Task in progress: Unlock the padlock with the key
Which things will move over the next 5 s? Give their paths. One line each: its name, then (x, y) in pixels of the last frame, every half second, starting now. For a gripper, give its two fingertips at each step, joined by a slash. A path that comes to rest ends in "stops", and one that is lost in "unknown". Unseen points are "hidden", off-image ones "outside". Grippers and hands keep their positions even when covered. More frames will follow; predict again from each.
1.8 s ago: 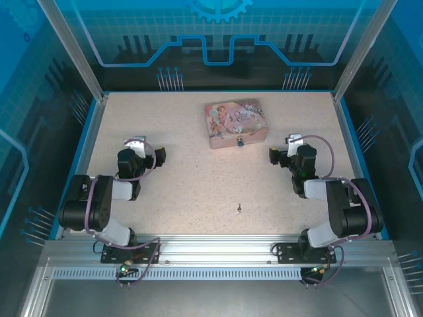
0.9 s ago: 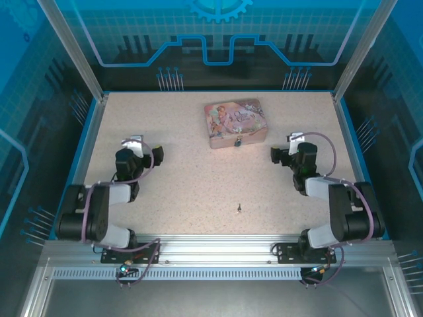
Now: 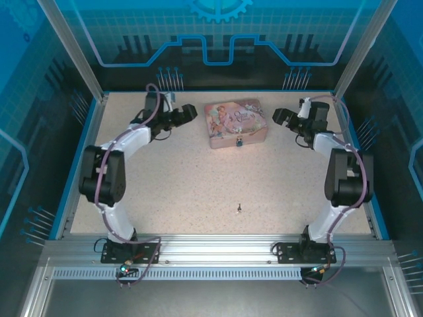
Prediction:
pink illustrated tin box: (236, 124) (236, 124) (230, 129) (225, 135) (221, 142) (217, 147) stops
small blue padlock: (239, 142) (238, 142) (232, 149) (223, 155) (215, 161) (208, 166) stops
small metal key: (239, 209) (239, 209) (239, 209) (239, 209) (239, 209) (239, 209) (239, 209) (239, 209) (240, 210) (242, 210) (245, 201)
robot's left gripper: (175, 115)/(193, 108) (200, 126)/(215, 120) (201, 131)/(214, 125) (185, 137)/(201, 130) (178, 135)/(195, 127) (153, 135)/(171, 128) (155, 148)/(172, 141) stops
robot's right gripper: (276, 111)/(292, 119) (253, 118)/(267, 125) (245, 129)/(259, 135) (226, 155)/(243, 158) (234, 155)/(253, 157) (240, 194)/(255, 194) (233, 204)/(243, 203) (235, 206)/(243, 206) (240, 208)/(242, 207) (242, 207)/(242, 207) (248, 195)/(248, 195)

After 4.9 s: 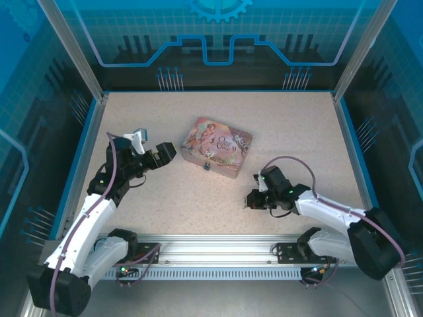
small metal key: (246, 204) (244, 189) (241, 174) (239, 158) (241, 152) (242, 147) (240, 149) (240, 149) (238, 151) (232, 158) (219, 162)
robot's left gripper: (153, 149)/(171, 142) (185, 146)/(197, 143) (224, 146)/(233, 144) (239, 146)/(242, 145) (241, 145)/(241, 145) (239, 136)/(239, 136) (239, 137)/(239, 137) (239, 137)/(239, 137) (237, 135)/(241, 139) (193, 124)/(208, 130) (173, 164)/(190, 163)
robot's right gripper: (247, 199)/(247, 199) (247, 170)/(247, 170) (242, 161)/(242, 161) (241, 158)/(241, 158) (243, 157)/(246, 155) (244, 156)/(245, 150) (236, 153)/(237, 149) (236, 151)/(236, 150) (236, 151)/(236, 151) (237, 156)/(237, 156) (215, 164)/(215, 164)

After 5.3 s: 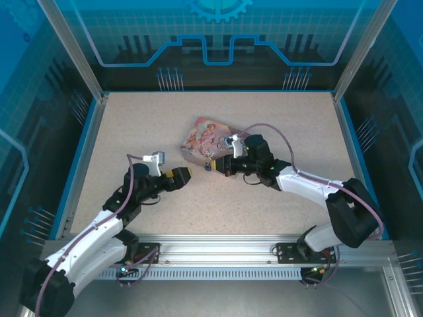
small metal key: (210, 163) (211, 155) (219, 150) (222, 149) (223, 148) (223, 148) (223, 148) (223, 148) (227, 149) (232, 150) (235, 154)
robot's left gripper: (172, 167)/(188, 165) (176, 173)/(191, 169) (184, 170)/(198, 167) (189, 163)/(203, 162) (193, 162)/(207, 161) (200, 161)/(213, 162) (200, 160)/(213, 162) (201, 158)/(212, 161) (205, 155)/(213, 157) stops
robot's right gripper: (213, 161)/(213, 161) (214, 152)/(214, 152) (222, 148)/(222, 148) (226, 149)/(226, 149) (226, 147)/(226, 147) (226, 147)/(226, 147) (226, 147)/(226, 147) (226, 147)/(226, 147) (226, 147)/(226, 147) (227, 145)/(227, 145) (243, 157)/(243, 157)

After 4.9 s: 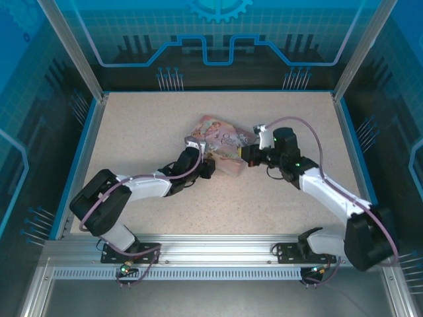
small metal key: (236, 151) (233, 163) (229, 174) (225, 173) (224, 171) (224, 171) (224, 171) (224, 171) (223, 170) (221, 168) (222, 165)
robot's right gripper: (240, 148)/(240, 148) (235, 183)/(235, 183) (230, 178)/(230, 178) (227, 173)/(227, 173) (227, 171)/(227, 171) (226, 170)/(226, 170) (226, 171)/(226, 171) (226, 170)/(226, 170) (224, 168)/(224, 168) (222, 166)/(222, 166) (222, 162)/(222, 162)

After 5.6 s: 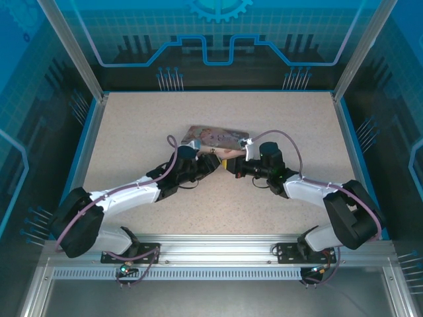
pink illustrated tin box: (215, 147) (217, 152) (217, 155) (218, 156) (218, 155) (218, 154) (220, 154) stops
small blue padlock: (219, 160) (219, 173) (219, 180) (220, 181) (221, 180) (221, 179) (220, 180) (221, 179) (223, 178) (222, 175) (221, 174)
small metal key: (223, 162) (224, 176) (224, 183) (224, 184) (224, 183) (224, 183) (224, 184) (224, 184) (226, 183) (225, 181) hidden
robot's left gripper: (213, 157)/(217, 154) (203, 163)/(213, 156) (196, 178)/(204, 170) (209, 180)/(216, 172) (216, 177)/(220, 171) (216, 176)/(219, 172) (218, 176)/(220, 173) (218, 175)/(219, 174) (219, 172)/(220, 172) (217, 167)/(217, 167) (215, 167)/(215, 166)
robot's right gripper: (223, 159)/(223, 159) (227, 172)/(227, 172) (225, 184)/(225, 184) (225, 181)/(225, 181) (225, 183)/(225, 183) (224, 183)/(224, 183) (224, 184)/(224, 184) (223, 182)/(225, 183) (233, 176)/(243, 173) (231, 189)/(243, 177) (223, 182)/(232, 170)

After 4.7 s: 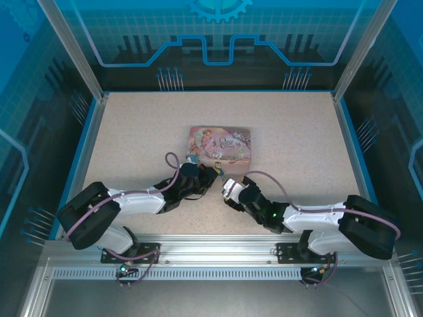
small blue padlock: (221, 174) (221, 173) (220, 172) (219, 171) (217, 171) (218, 170) (220, 170) (219, 169) (216, 166) stops
small metal key: (224, 180) hidden hidden hidden hidden hidden (223, 176) (222, 175) (218, 172) stops
robot's left gripper: (216, 167)/(216, 167) (215, 167)/(215, 166) (216, 166)/(216, 165) (215, 165)/(215, 165) (214, 164)/(214, 164) (215, 164)/(215, 164) (215, 166)/(215, 165) (216, 166)/(216, 165) (210, 160)/(210, 159) stops
robot's right gripper: (228, 189)/(239, 177) (223, 181)/(231, 171) (221, 177)/(225, 171) (222, 173)/(223, 172) (221, 171)/(221, 171) (223, 170)/(223, 170) (223, 171)/(223, 171) (225, 171)/(237, 166) (223, 173)/(236, 158) (222, 173)/(228, 161) (217, 171)/(221, 163)

